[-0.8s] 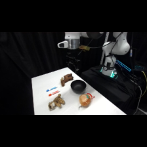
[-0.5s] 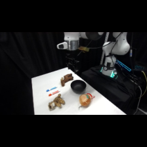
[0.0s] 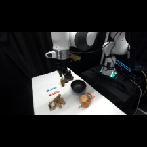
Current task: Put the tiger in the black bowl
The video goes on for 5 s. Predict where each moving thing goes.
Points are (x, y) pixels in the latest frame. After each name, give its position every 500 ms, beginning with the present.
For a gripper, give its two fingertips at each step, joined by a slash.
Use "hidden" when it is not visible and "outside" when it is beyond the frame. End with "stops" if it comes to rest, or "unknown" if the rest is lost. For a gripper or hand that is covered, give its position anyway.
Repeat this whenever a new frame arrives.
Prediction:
plush tiger toy: (57, 103) (57, 103) (57, 103) (56, 102) (56, 102) (54, 100) (54, 94) (61, 84) (68, 80) (76, 79) (78, 82)
gripper: (61, 76)/(67, 82) (53, 88)/(58, 95) (50, 95)/(54, 103) (50, 98)/(54, 105) (52, 100)/(55, 105) (52, 102)/(53, 103) (51, 96)/(52, 98) (57, 86)/(58, 87) (67, 80)/(68, 81) (74, 80)/(75, 81) (75, 82)/(77, 83)

